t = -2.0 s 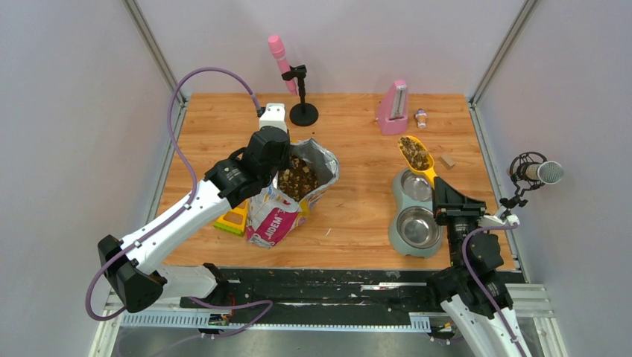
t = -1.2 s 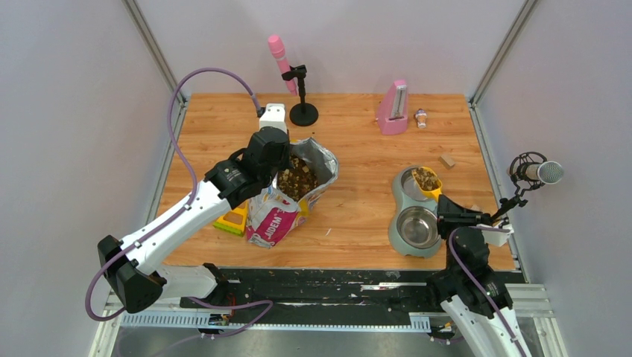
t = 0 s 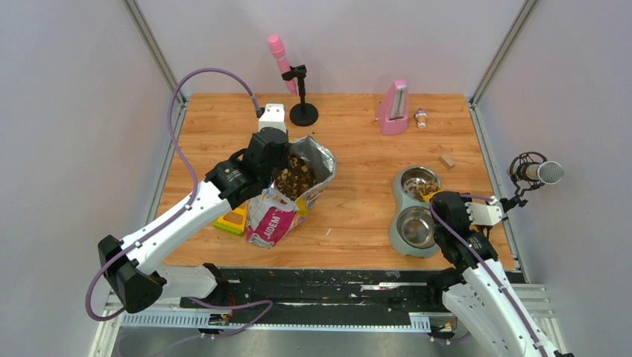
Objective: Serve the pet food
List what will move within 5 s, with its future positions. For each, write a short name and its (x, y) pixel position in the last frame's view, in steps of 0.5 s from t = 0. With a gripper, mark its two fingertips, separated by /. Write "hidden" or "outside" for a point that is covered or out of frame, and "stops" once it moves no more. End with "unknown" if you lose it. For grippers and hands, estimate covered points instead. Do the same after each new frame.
yellow scoop: (428, 193) (427, 192) (422, 187) (416, 181) (419, 183) (424, 180) (426, 177) (425, 175) (418, 156) (388, 154) (339, 166)
robot's right gripper: (439, 196)/(441, 203) (438, 191)/(441, 197) (425, 183)/(428, 189) (419, 177)/(423, 183) (424, 175)/(429, 180) (428, 173)/(435, 178) (427, 163)/(434, 167) (425, 166)/(432, 169) (429, 162)/(436, 166) (372, 144)/(377, 146) (318, 155)/(326, 154)

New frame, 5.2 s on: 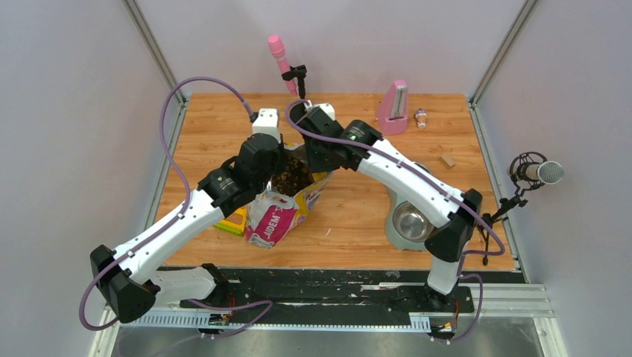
robot's left gripper: (281, 150)/(281, 150) (282, 153)/(282, 153) (281, 154)/(281, 154) (277, 153)/(277, 153) (276, 152)/(276, 152) (276, 152)/(276, 152) (276, 153)/(276, 153) (274, 155)/(274, 155) stops
robot's right gripper: (316, 165)/(324, 164) (307, 169)/(314, 169) (307, 175)/(314, 177) (316, 173)/(320, 177) (328, 171)/(331, 174) (336, 166)/(340, 169) (337, 166)/(340, 168) (341, 170)/(342, 173) (345, 171)/(345, 174) (340, 170)/(339, 174) (337, 169)/(336, 173)

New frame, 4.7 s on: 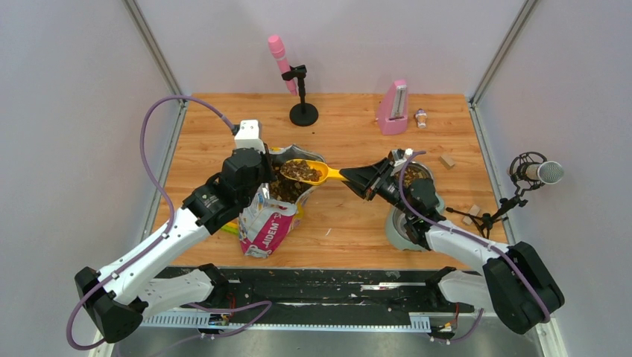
yellow scoop: (308, 172) (308, 171) (311, 166) (344, 153) (377, 152) (413, 154) (426, 165) (425, 178) (425, 189) stops
robot's right gripper: (340, 170)/(339, 174) (337, 167)/(336, 171) (345, 162)/(343, 166) (375, 157)/(372, 160) (414, 159)/(412, 161) (437, 168)/(436, 172) (443, 178)/(442, 183) (438, 192)/(439, 197) (437, 196)/(438, 202) (436, 191)/(438, 198) (440, 188)/(443, 195)

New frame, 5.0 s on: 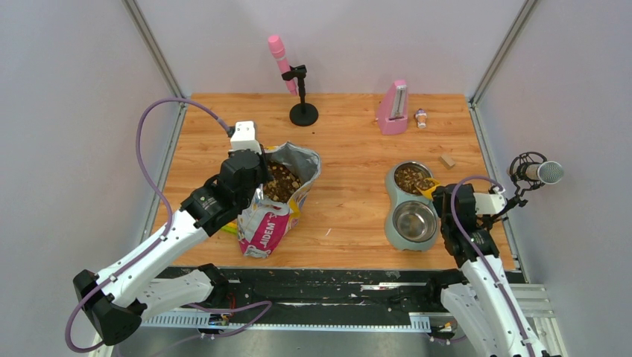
yellow scoop: (428, 188) (427, 187) (425, 186) (422, 183) (421, 179) (422, 177) (424, 179) (425, 180) (424, 173) (367, 158) (314, 168)
robot's right gripper: (440, 188)/(442, 195) (439, 185)/(442, 191) (436, 181)/(440, 187) (431, 176)/(436, 182) (431, 170)/(436, 175) (431, 169)/(437, 175) (434, 169)/(441, 174) (432, 171)/(439, 176) (437, 168)/(443, 173) (389, 148)/(393, 150) (322, 152)/(328, 152)

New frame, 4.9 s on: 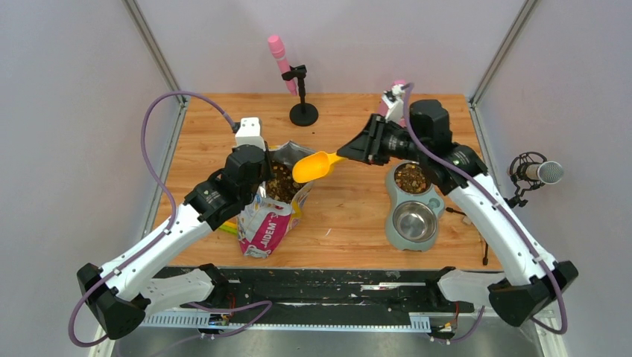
yellow scoop: (315, 166) (311, 174) (306, 181) (304, 184) (299, 186) (297, 186) (303, 182) (309, 174) stops
robot's right gripper: (339, 152)/(343, 153) (308, 167)/(316, 166) (301, 174)/(308, 173) (305, 180)/(311, 180) (303, 182)/(308, 183) (314, 176)/(317, 178) (328, 176)/(330, 178) (338, 172)/(339, 174) (339, 172)/(340, 175) stops

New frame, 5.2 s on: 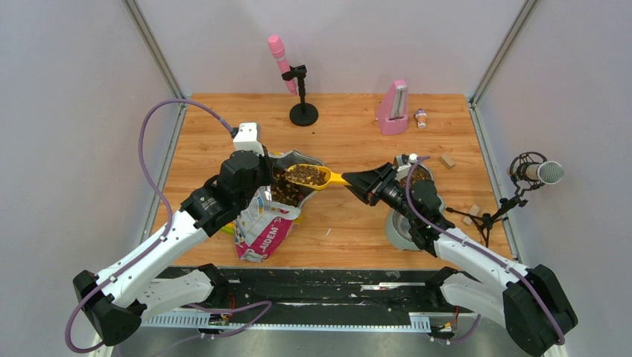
yellow scoop: (312, 177) (316, 175) (325, 169) (357, 161) (390, 159) (411, 163) (418, 177) (423, 186) (430, 195) (433, 209) (434, 218)
robot's right gripper: (342, 175)/(342, 179) (346, 174)/(346, 178) (358, 172)/(357, 176) (386, 173)/(385, 176) (419, 178)/(416, 181) (434, 181)/(432, 184) (439, 193)/(439, 198) (447, 202)/(447, 207) (455, 209)/(455, 215) (456, 219)/(457, 225) (458, 228)/(460, 235)

